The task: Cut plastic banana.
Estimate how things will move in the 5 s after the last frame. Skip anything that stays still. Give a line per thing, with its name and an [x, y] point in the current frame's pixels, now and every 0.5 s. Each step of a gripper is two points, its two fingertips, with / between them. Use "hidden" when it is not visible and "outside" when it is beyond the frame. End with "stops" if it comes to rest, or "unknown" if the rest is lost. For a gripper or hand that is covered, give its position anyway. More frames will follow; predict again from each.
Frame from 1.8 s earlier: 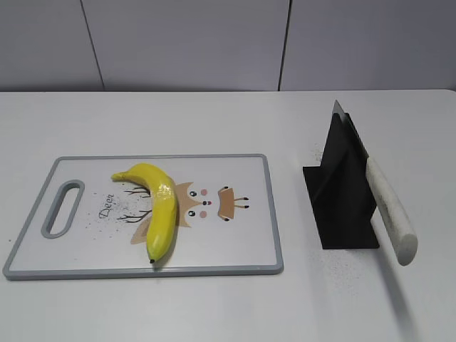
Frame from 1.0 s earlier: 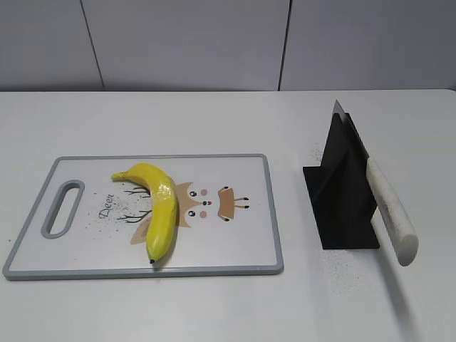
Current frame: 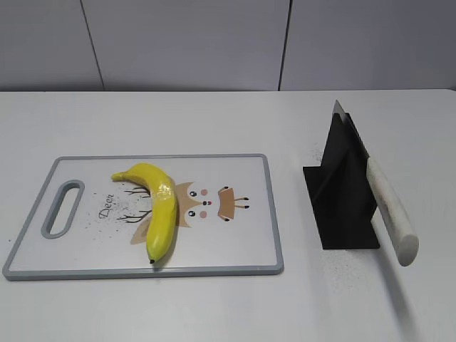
white-handled kitchen knife: [372, 175] [372, 175] [372, 175] [372, 175] [371, 175] [385, 146] [388, 84] [314, 88] [241, 106] [198, 126] [189, 140]
robot's left gripper: outside outside outside outside outside outside outside outside outside/[5, 111] [92, 77]/[91, 117] [105, 112]/[103, 147]
robot's right gripper: outside outside [392, 195]/[434, 190] [363, 218]/[403, 214] [372, 224]/[386, 224] [390, 184]/[405, 185] [397, 122]/[412, 123] [339, 106]/[348, 100] [284, 124]/[287, 116] [262, 143]/[261, 134] [247, 144]/[246, 136]

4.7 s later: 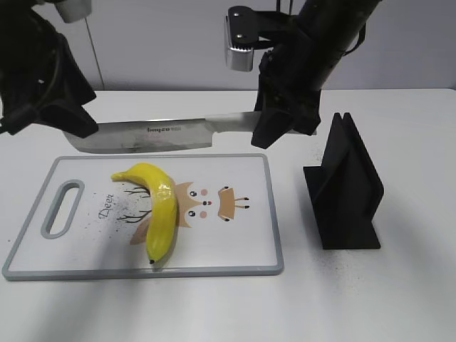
white-handled kitchen knife: [190, 133] [189, 145] [188, 156] [187, 161] [185, 158] [187, 149] [201, 120] [216, 90] [249, 72] [307, 79] [354, 98]
robot's left gripper: [101, 100]/[99, 138] [108, 128]/[109, 137] [109, 163]/[110, 166] [127, 205]/[128, 208] [129, 202]/[129, 205] [113, 163]/[114, 166] [110, 142]/[117, 173] [37, 87]/[61, 107] outside outside outside
robot's right gripper: [255, 143]/[254, 135] [245, 142]/[244, 134] [243, 162]/[242, 153] [245, 200]/[245, 191] [243, 193]/[243, 185] [244, 154]/[243, 145] [242, 158]/[242, 150] [257, 120]/[260, 112] [268, 88]/[277, 85] [333, 105]/[347, 105] [412, 130]/[427, 131]

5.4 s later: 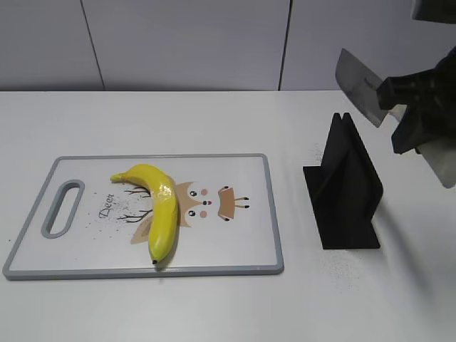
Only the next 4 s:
white-handled kitchen knife: [392, 114] [384, 125] [379, 149] [376, 165] [374, 170] [372, 175] stops
robot's right gripper: [400, 143]/[414, 144] [388, 156]/[402, 156] [383, 191]/[397, 192] [364, 205]/[403, 206] [417, 196]/outside outside outside outside outside

